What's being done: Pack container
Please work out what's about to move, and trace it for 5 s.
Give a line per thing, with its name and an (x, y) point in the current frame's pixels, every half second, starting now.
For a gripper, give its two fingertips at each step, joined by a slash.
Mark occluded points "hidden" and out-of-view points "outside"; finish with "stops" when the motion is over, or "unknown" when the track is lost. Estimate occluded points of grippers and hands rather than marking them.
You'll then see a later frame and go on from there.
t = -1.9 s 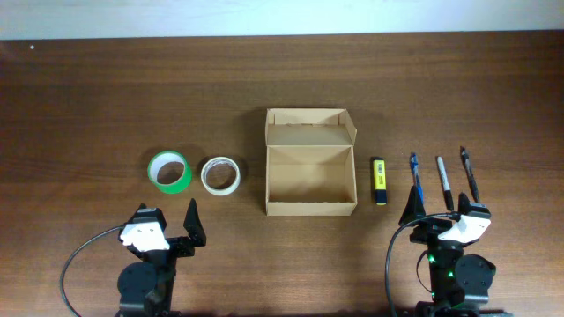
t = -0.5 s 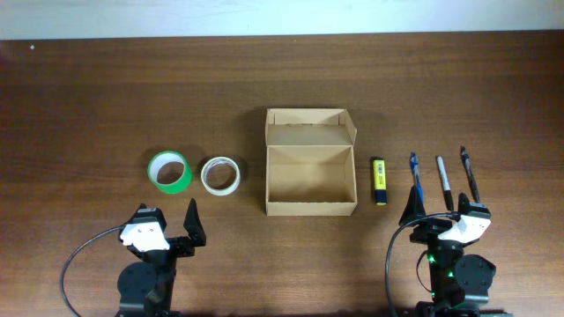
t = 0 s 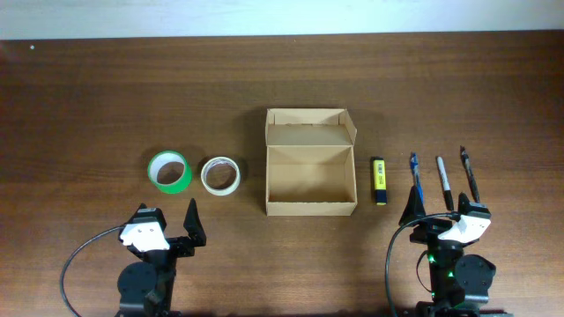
robot's left gripper: (146, 207)/(191, 201) (146, 207)/(191, 201) (145, 204)/(190, 199) (118, 190)/(175, 188) (92, 109)/(162, 109) (116, 117)/(179, 120) (115, 123)/(178, 127) (114, 126)/(176, 130) (120, 127)/(179, 130) (146, 144)/(194, 143) (157, 179)/(199, 174)
robot's right gripper: (416, 188)/(460, 195) (416, 188)/(460, 195) (403, 192)/(446, 193) (417, 194)/(472, 185) (437, 162)/(495, 156) (410, 125)/(455, 125) (390, 134)/(431, 131) (374, 118)/(412, 116) (370, 66)/(428, 42) (435, 61)/(513, 47) (437, 76)/(515, 60)

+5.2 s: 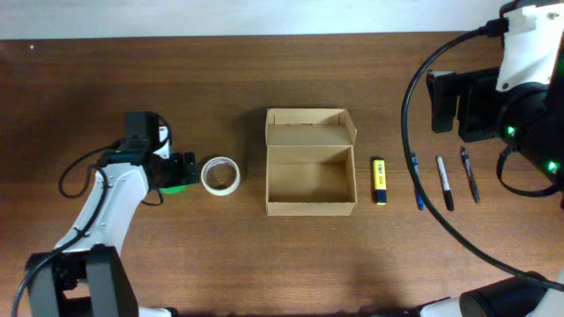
green tape roll: (169, 172) (169, 172) (165, 181) (160, 189) (159, 177) (152, 158) hidden hidden (305, 178) stops
robot's left gripper: (150, 179)/(191, 172) (150, 177)/(187, 169) (165, 185)/(195, 178) (179, 186)/(188, 184) (178, 192)/(179, 192) (185, 149)/(186, 149) (278, 153)/(280, 153) (317, 179)/(318, 179) (304, 171)/(330, 184) (264, 124)/(294, 133) (227, 158)/(248, 159)
robot's right gripper: (431, 79)/(507, 63) (429, 79)/(504, 63) (429, 80)/(505, 64) (430, 80)/(505, 64) (430, 80)/(506, 64) (450, 89)/(531, 74) (514, 139)/outside (503, 136)/outside (500, 137)/outside (500, 137)/outside (484, 134)/outside

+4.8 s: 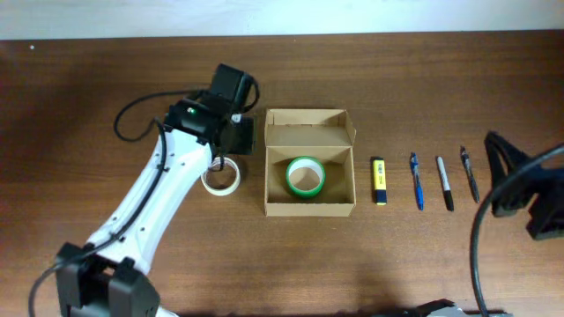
white tape roll: (220, 175) (223, 177) (225, 180) (220, 172) hidden hidden hidden hidden hidden hidden (333, 188)
robot's left gripper: (221, 136)/(244, 137) (233, 181)/(253, 181) (245, 180)/(245, 180) (237, 186)/(237, 186) (211, 121)/(212, 121) (294, 129)/(294, 129) (339, 173)/(339, 173) (348, 185)/(348, 185) (339, 185)/(359, 199) (340, 145)/(364, 161) (165, 93)/(225, 104)
robot's right gripper: (490, 135)/outside (484, 134)/outside (484, 134)/outside (484, 134)/outside (484, 134)/outside (484, 134)/outside (484, 134)/outside (484, 134)/outside (486, 136)/outside (484, 138)/outside (428, 149)/(497, 132)

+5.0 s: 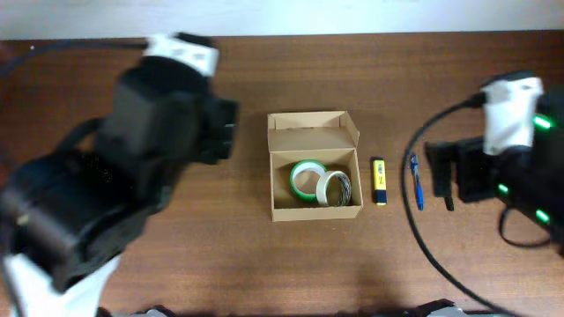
yellow highlighter: (379, 180) (379, 180) (379, 180) (379, 180) (379, 180) (379, 180) (379, 180) (379, 180) (379, 180) (378, 172) (376, 157)
robot's left gripper: (165, 93)/(225, 104) (40, 167)/(120, 157) (36, 230)/(113, 222) (45, 232)/(122, 224) stops
robot's right gripper: (428, 149)/(497, 132) (395, 181)/(449, 167) (404, 185)/(453, 186) (382, 198)/(422, 198) (372, 177)/(409, 176) (371, 181)/(403, 181) (373, 182)/(401, 182) (373, 183)/(398, 182) (370, 184)/(387, 183) (376, 184)/(381, 183) (382, 176)/(385, 176)

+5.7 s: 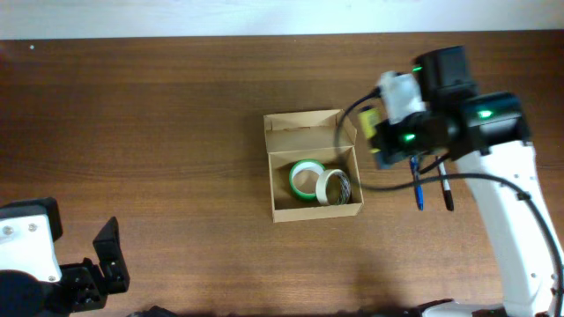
yellow highlighter: (374, 136) (290, 207) stops
robot's right gripper: (376, 142)/(378, 141) (308, 187)/(308, 187) (305, 195)/(311, 185) (304, 197)/(318, 175) (310, 155)/(341, 131) (404, 129)/(449, 130) (408, 177)/(443, 179) (404, 195)/(432, 197) (400, 200)/(424, 201) (407, 201)/(417, 201) (412, 201)/(412, 201)

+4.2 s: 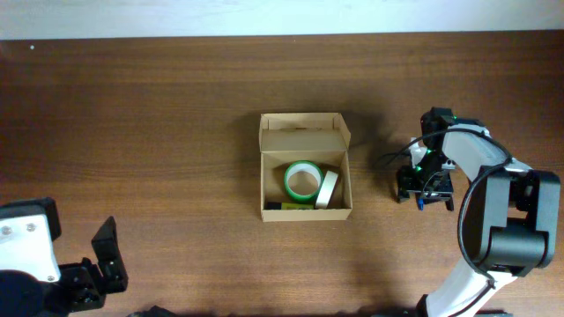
blue pen: (417, 181) (413, 180) (416, 169) (425, 133) (365, 140) (320, 154) (311, 165) (305, 178) (297, 194) (293, 201) (293, 202)
robot's right gripper: (400, 201)/(423, 202) (411, 201)/(413, 201) (412, 201)/(412, 201) (436, 149)/(436, 149) (367, 166)/(368, 166) (330, 178)/(330, 178) (326, 187)/(326, 187) (323, 198)/(323, 198) (317, 197)/(318, 193) (320, 200)/(322, 197) (336, 148)/(350, 136)

